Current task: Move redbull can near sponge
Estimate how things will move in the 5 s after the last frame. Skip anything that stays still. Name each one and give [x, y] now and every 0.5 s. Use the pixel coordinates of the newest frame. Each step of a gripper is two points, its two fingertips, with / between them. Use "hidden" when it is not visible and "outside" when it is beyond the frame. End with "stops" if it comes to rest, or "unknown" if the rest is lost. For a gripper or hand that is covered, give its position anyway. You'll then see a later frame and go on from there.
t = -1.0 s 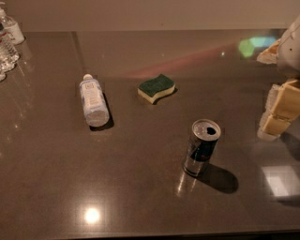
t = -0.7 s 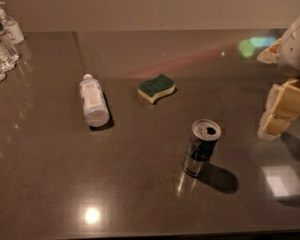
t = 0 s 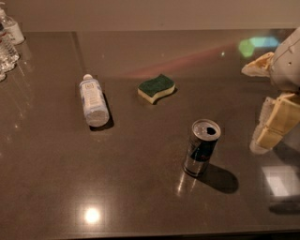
Red Bull can: [201, 148] [201, 148] [201, 148] [201, 148] [201, 148] [200, 131] [199, 114] [200, 95] [199, 83] [192, 83] [187, 83]
robot gripper: [242, 71]/[255, 150] [225, 82]/[242, 163] [207, 94]/[229, 176] [199, 104]/[219, 174] [191, 120]/[201, 157] [192, 105]/[198, 136] [192, 90]/[196, 115] [194, 73]/[196, 95] [194, 62]/[195, 83] [189, 62]/[189, 81] [184, 61]/[183, 79]

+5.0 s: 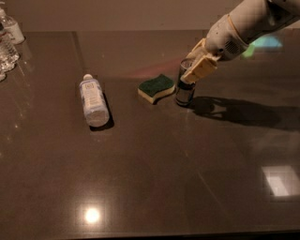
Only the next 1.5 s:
Red Bull can: [187, 83] [183, 81] stops
robot gripper: [184, 61]/[183, 79] [180, 60]/[179, 77] [178, 59]/[177, 77] [178, 59]/[176, 77]

